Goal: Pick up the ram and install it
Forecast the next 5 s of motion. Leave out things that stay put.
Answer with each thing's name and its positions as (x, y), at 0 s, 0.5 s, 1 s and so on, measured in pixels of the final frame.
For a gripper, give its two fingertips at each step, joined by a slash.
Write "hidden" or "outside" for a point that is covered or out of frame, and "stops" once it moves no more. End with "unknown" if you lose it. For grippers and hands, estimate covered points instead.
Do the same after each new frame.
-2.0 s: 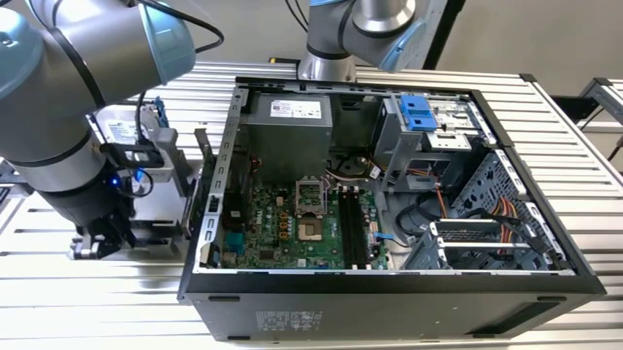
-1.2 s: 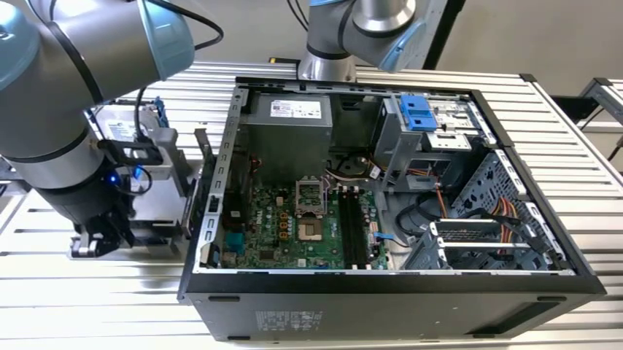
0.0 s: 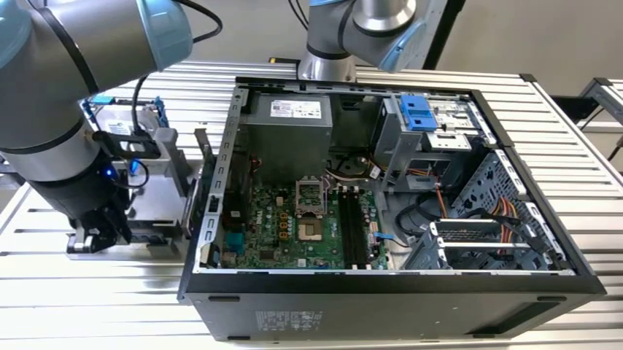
RAM stick: (122, 239) (120, 238) (119, 237) (119, 236) (118, 235) (117, 234) (115, 232) (114, 231) (113, 230) stops
gripper: (123, 240)/(123, 240) (122, 239)/(122, 239) (122, 239)/(122, 239) (121, 238)/(121, 238) (120, 237)/(120, 237) (119, 236)/(119, 236) (118, 234)/(118, 234) (117, 232)/(117, 232) stops

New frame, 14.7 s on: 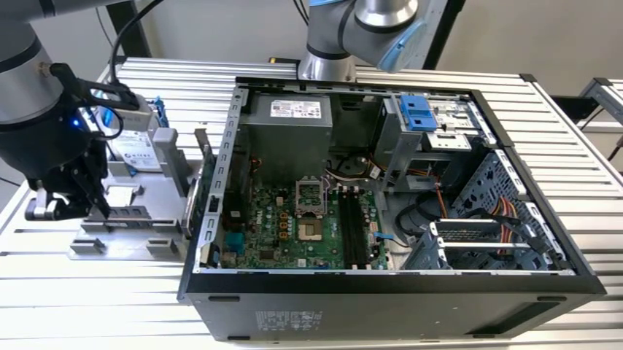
RAM stick: (95, 212) (95, 211) (94, 210) (93, 209) (93, 208) (92, 207) (91, 206) (90, 206) (89, 205) stops
gripper: (101, 215)/(101, 215) (100, 214)/(100, 214) (100, 213)/(100, 213) (99, 212)/(99, 212) (98, 211)/(98, 211) (97, 209)/(97, 209) (97, 208)/(97, 208) (96, 208)/(96, 208) (95, 207)/(95, 207) stops

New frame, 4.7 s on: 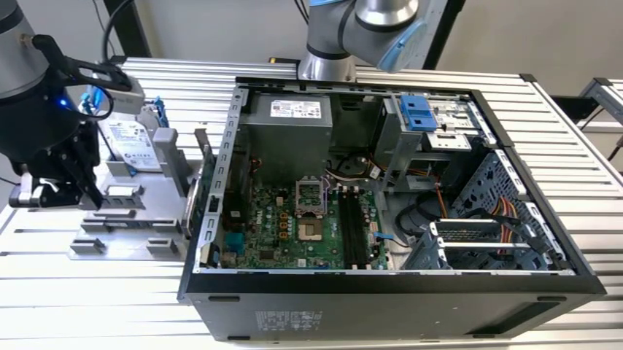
RAM stick: (88, 202) (86, 201) (85, 199) (84, 197) (83, 195) (80, 192) (78, 190) (76, 187) (73, 185) stops
gripper: (93, 204)/(93, 204) (92, 202)/(92, 202) (91, 201)/(91, 201) (89, 199)/(89, 199) (88, 197)/(88, 197) (87, 195)/(87, 195) (84, 192)/(84, 192) (82, 189)/(82, 189) (80, 187)/(80, 187) stops

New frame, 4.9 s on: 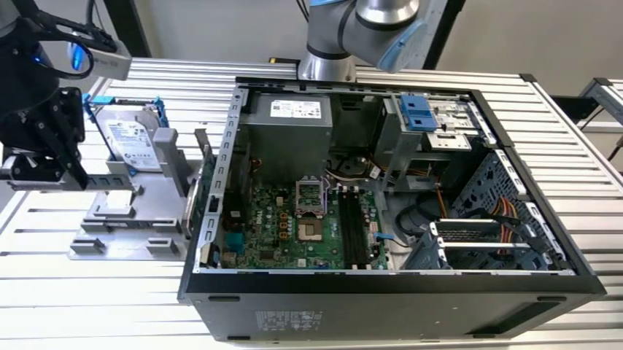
RAM stick: (71, 182) (70, 180) (69, 179) (68, 177) (66, 175) (63, 171) (61, 169) (59, 166) (57, 165) stops
gripper: (78, 184)/(78, 184) (78, 183)/(78, 183) (76, 181)/(76, 181) (75, 179)/(75, 179) (73, 176)/(73, 176) (70, 173)/(70, 173) (68, 170)/(68, 170) (66, 168)/(66, 168) stops

